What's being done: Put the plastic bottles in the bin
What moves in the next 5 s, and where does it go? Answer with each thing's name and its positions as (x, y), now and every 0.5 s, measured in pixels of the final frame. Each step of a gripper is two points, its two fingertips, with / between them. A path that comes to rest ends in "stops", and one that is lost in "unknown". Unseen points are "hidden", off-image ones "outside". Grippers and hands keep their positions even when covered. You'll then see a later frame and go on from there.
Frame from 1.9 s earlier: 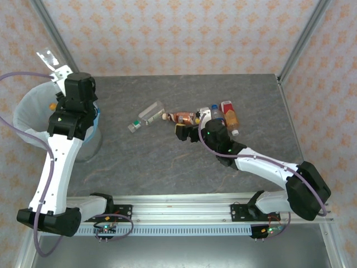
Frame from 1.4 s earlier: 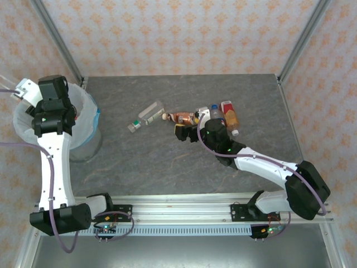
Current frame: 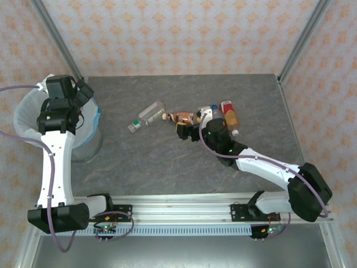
square clear bottle with green neck label: (147, 116) (147, 116) (147, 116) (147, 116) (147, 116) (147, 116) (147, 116) (147, 117) (145, 116) (144, 111) (142, 100)
robot's left gripper: (62, 105)/(81, 88) (89, 93)/(111, 83) (115, 85)/(137, 81) (136, 95)/(156, 97) (144, 107)/(160, 114) (147, 110)/(159, 118) (149, 110)/(158, 116) (148, 111)/(157, 115) (144, 107)/(154, 109) (141, 99)/(150, 101) (139, 91)/(148, 92)
robot's right gripper: (179, 123)/(197, 119) (184, 122)/(202, 118) (189, 120)/(208, 118) (196, 120)/(215, 120) (200, 122)/(220, 122) (199, 124)/(219, 124) (185, 129)/(203, 125) stops

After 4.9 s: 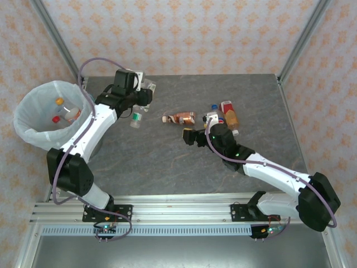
square clear bottle with green neck label: (143, 102) (139, 91) (120, 84) (83, 72) hidden hidden hidden (69, 98) stops
robot's left gripper: (139, 93)/(149, 94) (134, 81)/(144, 82) (115, 75)/(126, 74) (69, 69)/(81, 63) (39, 77)/(50, 69) (35, 90)/(45, 81) (43, 101)/(62, 83) (69, 90)/(87, 74) (102, 83)/(121, 73) (111, 86)/(131, 79) (112, 91)/(132, 83)
robot's right gripper: (186, 129)/(204, 125) (185, 129)/(203, 125) (183, 126)/(201, 122) (180, 126)/(198, 122) (179, 126)/(196, 121) (178, 127)/(196, 122) (178, 127)/(196, 122) (182, 125)/(201, 121) (202, 121)/(222, 122) (225, 121)/(244, 126) (237, 129)/(254, 135)

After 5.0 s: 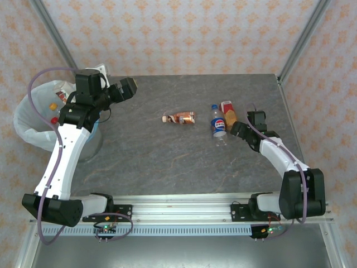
red and gold labelled bottle: (230, 117) (230, 117) (230, 117) (231, 115) (234, 112) (238, 99) (210, 92) (174, 95) (166, 96) (163, 97) (163, 98)
robot's left gripper: (112, 91)/(132, 83) (112, 93)/(132, 87) (108, 95)/(129, 88) (107, 97)/(129, 91) (108, 97)/(129, 91) (114, 98)/(133, 92) (134, 100)/(149, 92) (153, 97)/(166, 90) (160, 98)/(174, 92) (158, 94)/(170, 89) (159, 95)/(169, 91)
robot's right gripper: (237, 129)/(254, 136) (232, 135)/(244, 137) (231, 131)/(240, 132) (232, 134)/(238, 135) (235, 132)/(240, 132) (236, 121)/(241, 122) (208, 115)/(213, 115) (174, 120)/(179, 120) (166, 122)/(170, 121) stops

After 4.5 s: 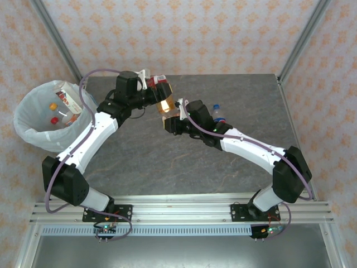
red and gold labelled bottle: (163, 97) (163, 98) (162, 98) (161, 98) (156, 101) (131, 95) (102, 85) (56, 90) (30, 109) (25, 118) (34, 116)
robot's left gripper: (158, 94)/(170, 89) (159, 95)/(169, 91) (160, 95)/(170, 91) (158, 95)/(168, 92) (151, 97)/(162, 94) (124, 91)/(136, 87) (88, 80)/(103, 74) (41, 84)/(58, 74) (13, 109)/(26, 97) (6, 120)/(25, 106) (20, 122)/(40, 105)
robot's right gripper: (165, 123)/(169, 122) (164, 124)/(168, 123) (162, 124)/(170, 121) (170, 124)/(183, 119) (177, 118)/(196, 114) (189, 114)/(209, 114) (195, 110)/(215, 112) (197, 108)/(216, 111) (196, 106)/(215, 109) (192, 104)/(212, 106) (193, 105)/(212, 108)

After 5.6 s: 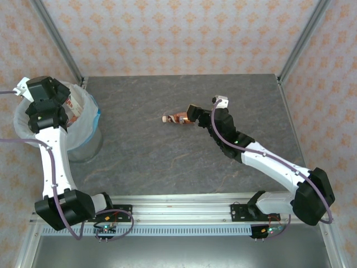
Pepsi bottle with blue cap: hidden (219, 125) (219, 125) (219, 125) (219, 125) (219, 123) (218, 118) (209, 110) (194, 105) (175, 100) (171, 99)
robot's left gripper: (38, 107)/(54, 87) (64, 100)/(81, 83) (96, 92)/(113, 80) (102, 95)/(118, 84) (100, 97)/(117, 86) (101, 98)/(119, 87) (102, 99)/(119, 88) (107, 100)/(124, 90) (131, 99)/(146, 91) (157, 95)/(170, 89) (168, 98)/(181, 93)
robot's right gripper: (193, 106)/(212, 109) (202, 112)/(222, 116) (214, 121)/(234, 124) (214, 132)/(233, 133) (214, 134)/(230, 134) (215, 136)/(226, 136) (216, 131)/(227, 131) (210, 125)/(221, 125) (186, 124)/(196, 122) (173, 121)/(182, 119) (165, 122)/(173, 119)

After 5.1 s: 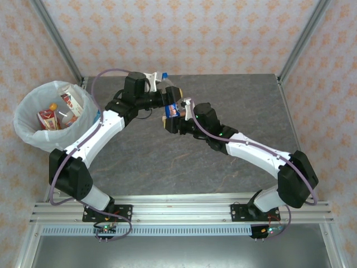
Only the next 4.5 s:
Pepsi bottle with blue cap: (171, 99) (171, 99) (170, 100) (160, 99) (134, 94) (104, 88) (74, 82) (41, 95) (24, 111) (18, 112)
robot's left gripper: (170, 98)/(182, 94) (173, 96)/(181, 94) (172, 96)/(180, 94) (162, 94)/(170, 91) (139, 93)/(148, 90) (106, 79)/(118, 76) (67, 75)/(82, 71) (20, 95)/(32, 86) (2, 113)/(12, 102) (8, 103)/(18, 93)
robot's right gripper: (165, 121)/(173, 119) (165, 121)/(174, 118) (167, 121)/(180, 117) (169, 120)/(185, 114) (181, 113)/(200, 111) (183, 114)/(202, 114) (184, 114)/(203, 114) (183, 111)/(203, 111) (176, 108)/(196, 108) (174, 108)/(193, 109)

